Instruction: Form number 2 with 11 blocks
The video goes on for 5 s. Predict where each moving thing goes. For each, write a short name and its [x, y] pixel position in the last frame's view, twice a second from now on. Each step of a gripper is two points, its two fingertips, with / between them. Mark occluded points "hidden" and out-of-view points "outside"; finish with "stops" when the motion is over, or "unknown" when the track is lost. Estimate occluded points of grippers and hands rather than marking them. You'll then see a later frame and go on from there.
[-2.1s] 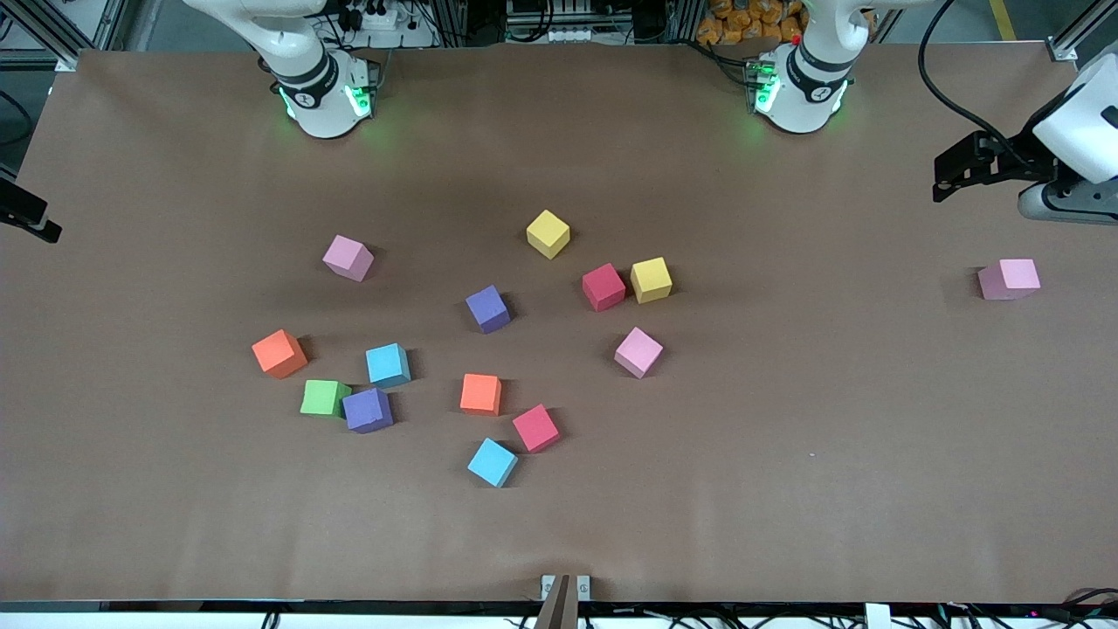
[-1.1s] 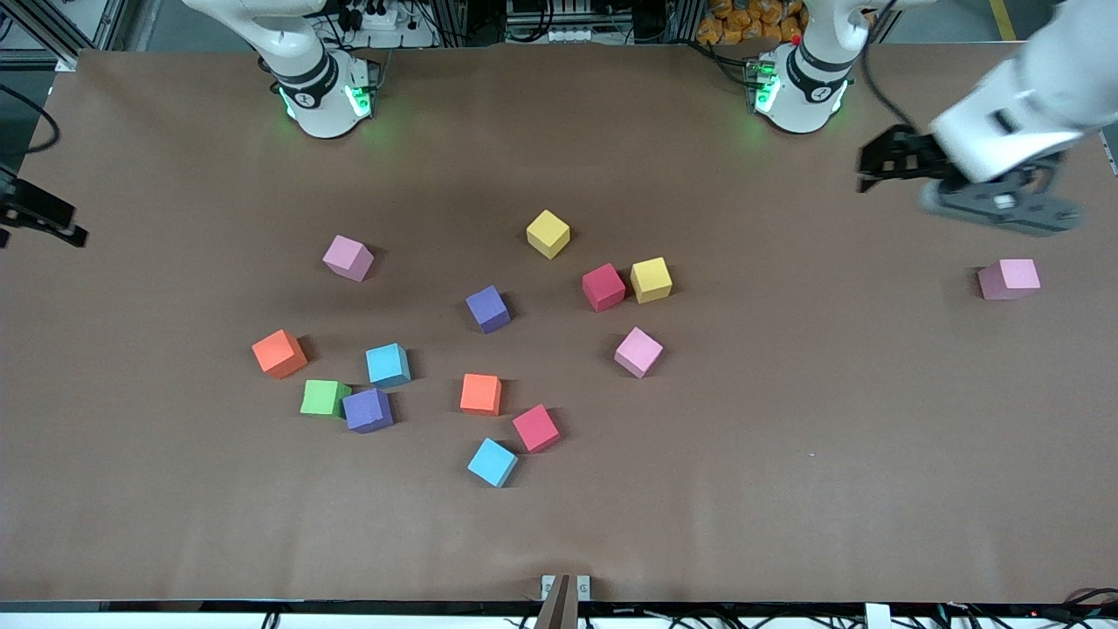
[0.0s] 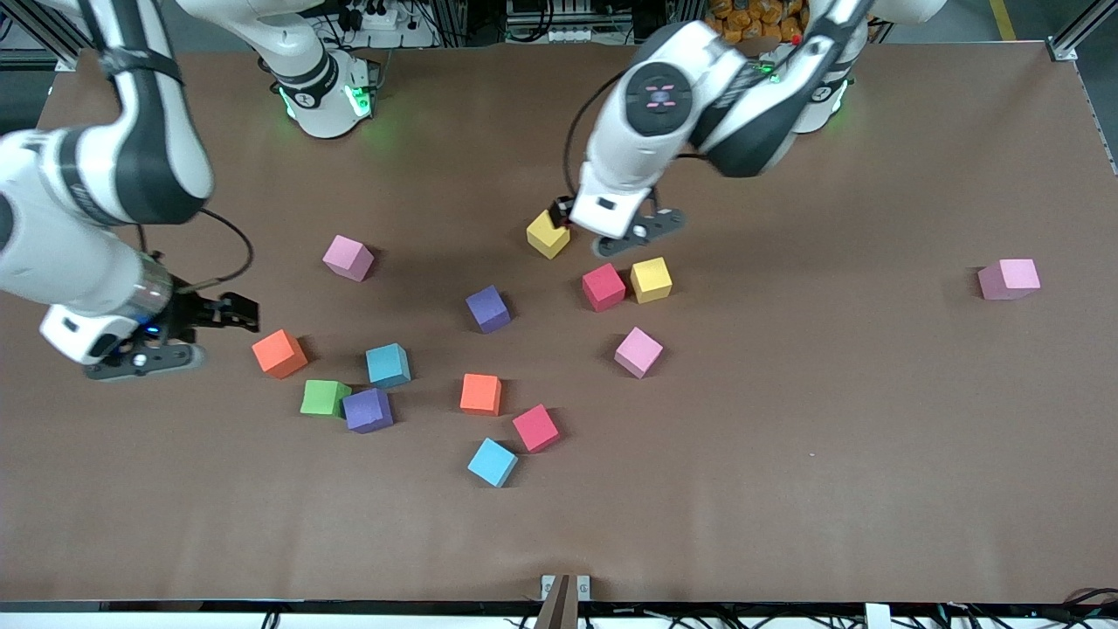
yellow cube: [548, 234] [548, 234] [548, 234] [548, 234] [548, 234] [549, 234] [550, 234] [539, 221] [503, 161] [499, 159] [489, 166]
robot's left gripper: [566, 224]/[617, 205] [542, 219]/[581, 194] [532, 225]/[565, 195] [533, 235]/[561, 204] [530, 237]/[558, 208] [534, 241]/[561, 213] [537, 239]/[557, 219] [524, 226]/[543, 211] [488, 156]/[511, 151] [480, 151]/[505, 152] [474, 156]/[497, 160]
robot's right gripper: [196, 337]/[254, 327] [239, 336]/[293, 330] [267, 338]/[318, 332] [318, 367]/[368, 357] [343, 373]/[391, 362] [362, 370]/[409, 360] [360, 371]/[406, 361] stops

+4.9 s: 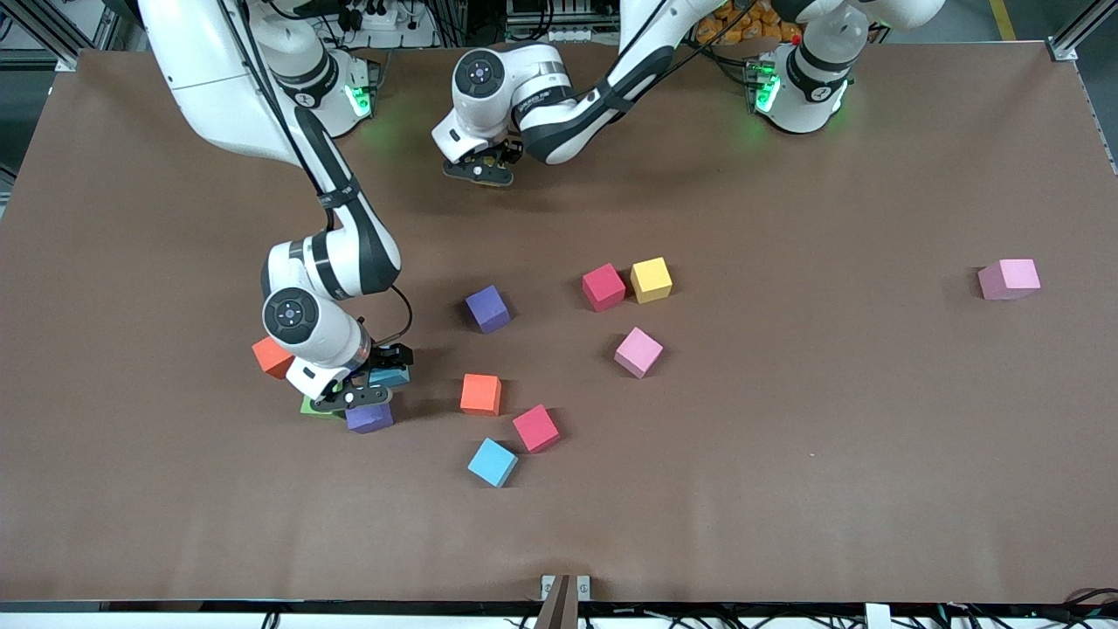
light blue cube: [388, 365] [388, 365] [388, 365] [388, 365] [388, 365] [388, 365] [388, 365] [387, 360] [391, 329] [404, 269] [418, 234]
robot's left gripper: [473, 157]/[497, 161] [472, 157]/[495, 159] [471, 167]/[494, 168] [469, 165]/[494, 166] [459, 160]/[500, 162] [461, 164]/[504, 163] [493, 205]/[540, 204] [515, 283]/[561, 279] [502, 326]/[547, 317] [475, 307]/[520, 297] [469, 320]/[513, 309]
robot's right gripper: [356, 372]/[401, 365] [354, 364]/[400, 368] [325, 354]/[361, 381] [337, 359]/[356, 400] [357, 361]/[372, 403] [368, 349]/[384, 391] [374, 343]/[391, 384] [381, 347]/[392, 374] [378, 321]/[390, 347] [403, 249]/[413, 273] [404, 217]/[414, 241]

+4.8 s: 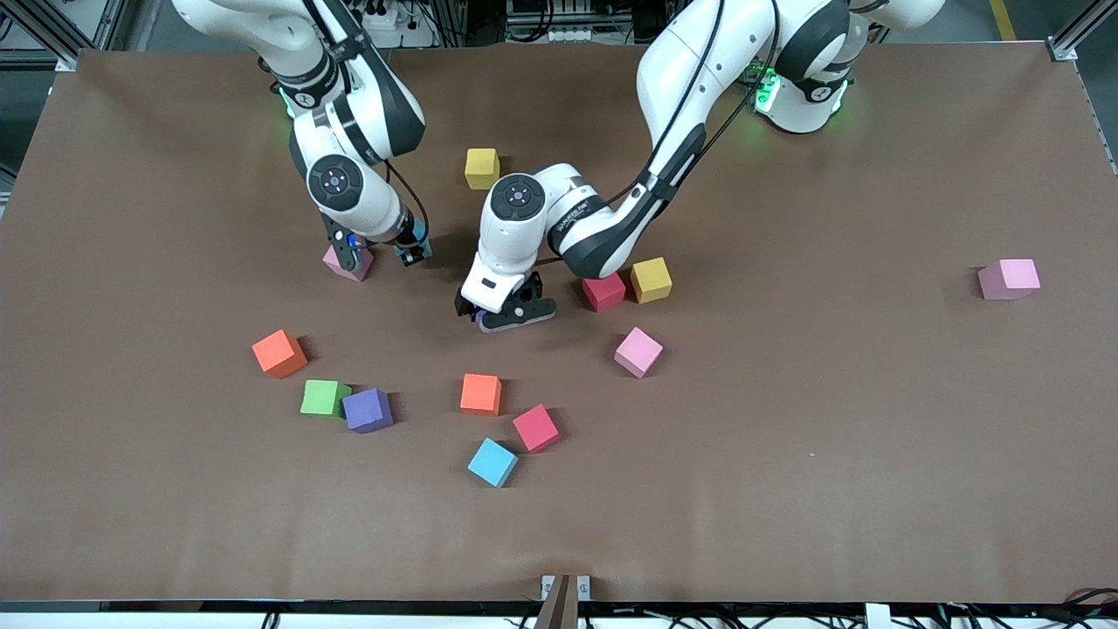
light blue cube: [414, 241] [428, 218] [439, 196] [432, 177] [470, 157] [495, 154] [507, 159] [517, 162] stops
robot's left gripper: [471, 318]/[516, 307] [468, 319]/[512, 308] [469, 320]/[511, 307] [470, 318]/[511, 303] [470, 319]/[511, 304] [476, 317]/[507, 306] [476, 316]/[501, 307] [491, 331]/[515, 320] [524, 320]/[552, 314] [538, 309]/[566, 314] [552, 299]/[575, 317]
robot's right gripper: [407, 225]/[417, 249] [416, 198]/[426, 222] [434, 180]/[445, 204] [427, 160]/[439, 184] [465, 139]/[476, 163] [493, 135]/[502, 158] [507, 146]/[514, 169] [515, 146]/[520, 169] stops

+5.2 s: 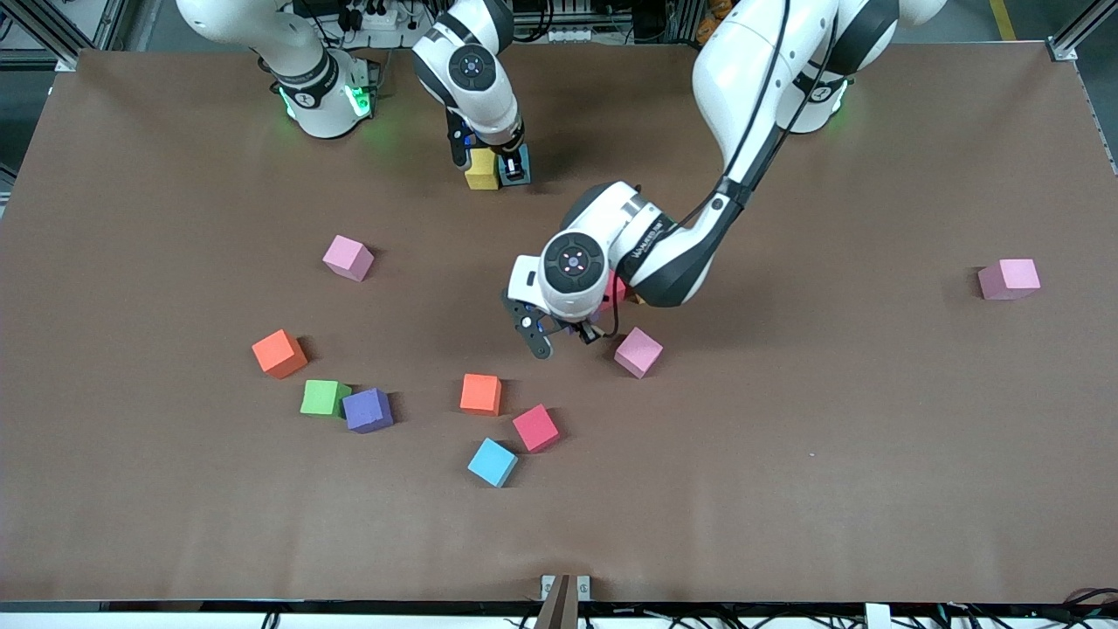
purple cube: hidden [589, 320] [587, 320] [587, 320] [587, 320] [587, 320] [587, 320] [589, 316] [586, 296] [572, 263] [528, 214]
robot's left gripper: [560, 300]/[577, 325] [572, 304]/[577, 334] [573, 304]/[577, 334] [572, 304]/[576, 333] [572, 303]/[577, 333] [573, 303]/[577, 333] [573, 303]/[577, 333] [574, 299]/[578, 329] [571, 292]/[576, 322] [552, 244]/[559, 276] [512, 200]/[517, 228]
robot's right gripper: [514, 151]/[518, 173] [511, 152]/[516, 174] [511, 152]/[516, 175] [511, 155]/[515, 177] [507, 153]/[513, 186] [506, 150]/[513, 188] [509, 150]/[517, 188] [508, 138]/[518, 177] [468, 185]/[480, 225] [411, 244]/[426, 286] [347, 283]/[374, 323]

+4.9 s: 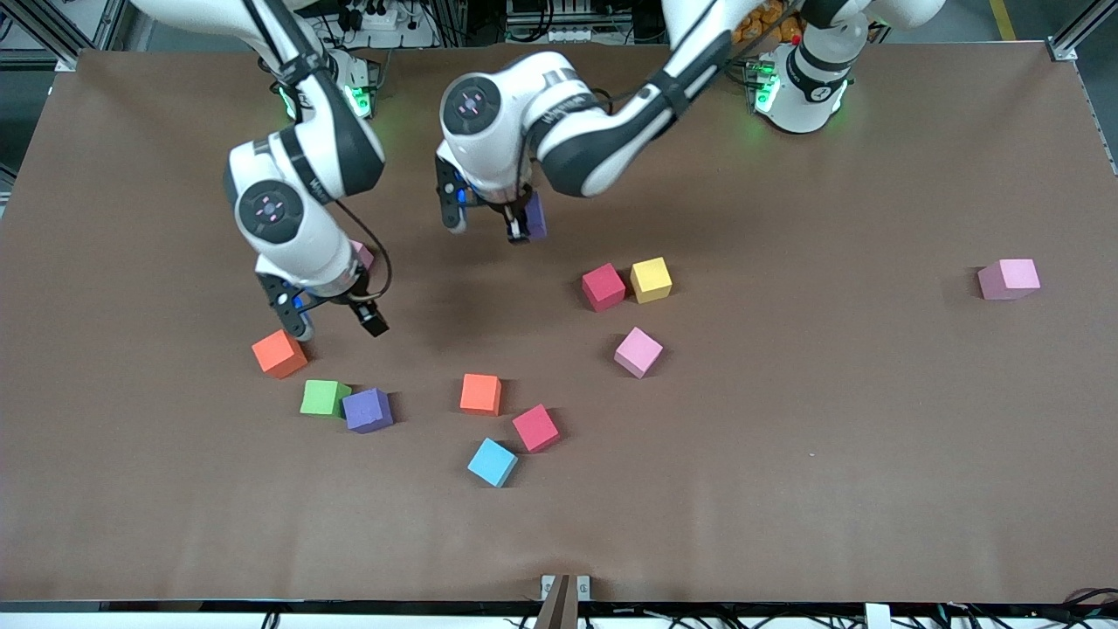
purple cube: [529, 217] [521, 191] [534, 176] [542, 165] [545, 165] [549, 168] [546, 171] [543, 174] stops
pink cube: [348, 259] [348, 259] [348, 259] [348, 259] [348, 259] [348, 259] [349, 259] [355, 269] [368, 281] [390, 281] [397, 283]
robot's left gripper: [515, 204]/[520, 232] [509, 182]/[513, 208] [527, 162]/[530, 187] [537, 155]/[537, 178] [541, 158]/[540, 180] [545, 163]/[545, 183] [539, 163]/[538, 184] [537, 165]/[537, 186] stops
robot's right gripper: [353, 283]/[378, 323] [325, 262]/[363, 292] [296, 242]/[339, 263] [314, 249]/[354, 266] [317, 248]/[357, 263] [320, 249]/[359, 264] [335, 253]/[360, 264] [337, 267]/[361, 273] [351, 278]/[376, 282] [374, 276]/[400, 281] [380, 280]/[407, 284]

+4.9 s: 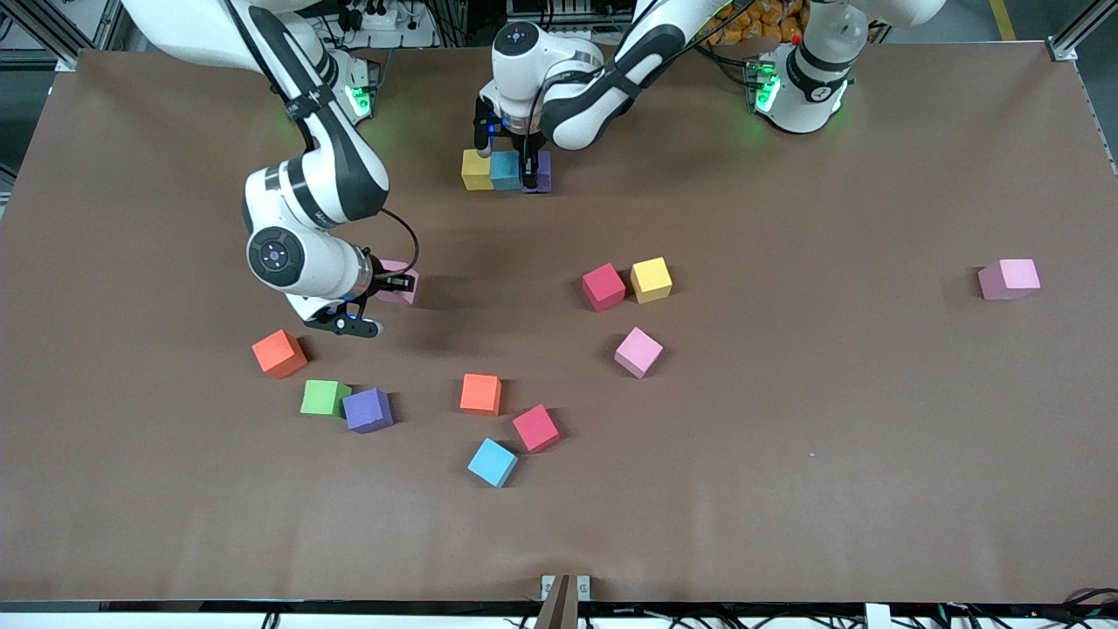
robot's left gripper: [530, 163]/[530, 185] [530, 164]/[531, 185] [530, 164]/[530, 185] [529, 160]/[529, 185] [528, 154]/[528, 187] [528, 154]/[528, 187] [527, 151]/[528, 185] [527, 151]/[529, 185] [526, 153]/[527, 186] [522, 149]/[523, 183] [519, 143]/[521, 177]

